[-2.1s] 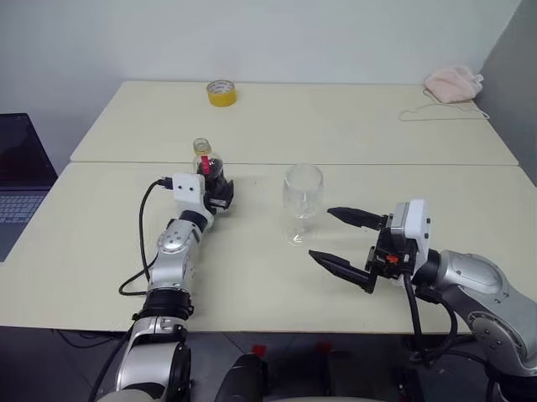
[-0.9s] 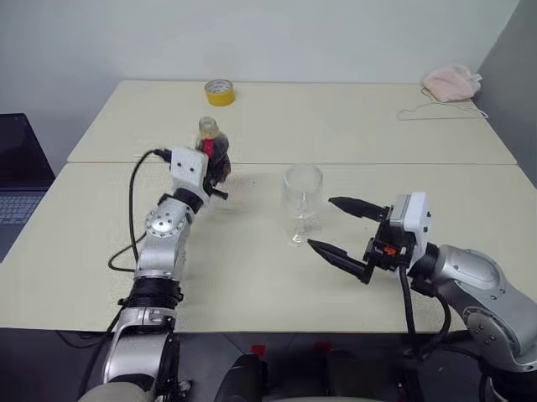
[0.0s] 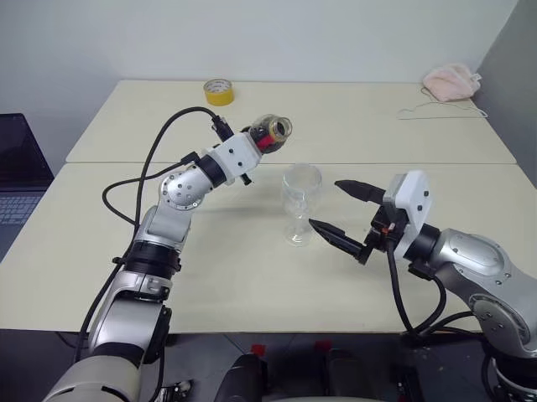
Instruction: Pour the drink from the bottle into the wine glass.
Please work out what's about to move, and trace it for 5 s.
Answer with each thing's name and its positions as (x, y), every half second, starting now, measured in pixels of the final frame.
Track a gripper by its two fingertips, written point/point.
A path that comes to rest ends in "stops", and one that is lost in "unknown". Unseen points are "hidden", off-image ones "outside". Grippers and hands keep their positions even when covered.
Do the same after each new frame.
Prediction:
plastic drink bottle with red label: (263, 137) (264, 146) (267, 141) (268, 138) (266, 137) (267, 133) (268, 130) (269, 128) (268, 126) stops
left gripper: (251, 126)/(268, 152) (267, 130)/(265, 157) (275, 125)/(266, 153) (277, 121)/(266, 150) (275, 120)/(264, 148) (276, 117)/(265, 146) (276, 114)/(265, 142) (278, 111)/(267, 139) (276, 109)/(265, 137) stops
right gripper: (309, 219)/(335, 183) (305, 217)/(331, 181) (298, 213)/(324, 177) (297, 212)/(323, 177) (296, 212)/(323, 177) (299, 214)/(325, 179) (303, 216)/(328, 181) (305, 219)/(331, 183) stops

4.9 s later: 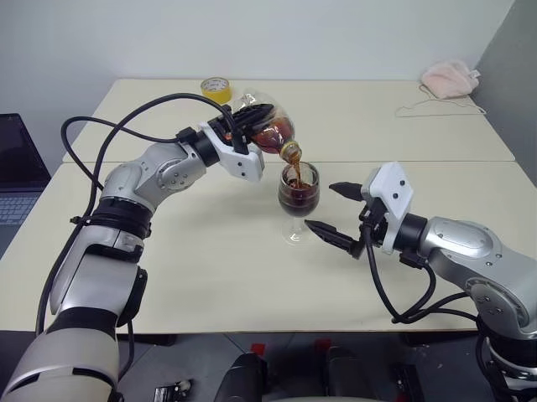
plastic drink bottle with red label: (266, 124) (266, 124) (265, 123) (269, 130) (267, 131) (228, 138) (198, 159) (195, 164) stops
left gripper: (274, 106)/(263, 135) (274, 106)/(263, 135) (273, 106)/(262, 134) (277, 114)/(266, 141) (271, 112)/(267, 142) (218, 135)/(240, 148) (183, 161)/(212, 166) (180, 167)/(208, 170) (180, 168)/(212, 172) (180, 171)/(221, 177) (171, 180)/(212, 188)
right gripper: (305, 220)/(329, 186) (304, 221)/(329, 186) (304, 222)/(329, 188) (305, 223)/(329, 189) (304, 218)/(329, 181) (300, 221)/(323, 178) (308, 212)/(329, 167) (308, 211)/(328, 165) (306, 213)/(326, 166) (305, 215)/(326, 169) (337, 208)/(362, 174)

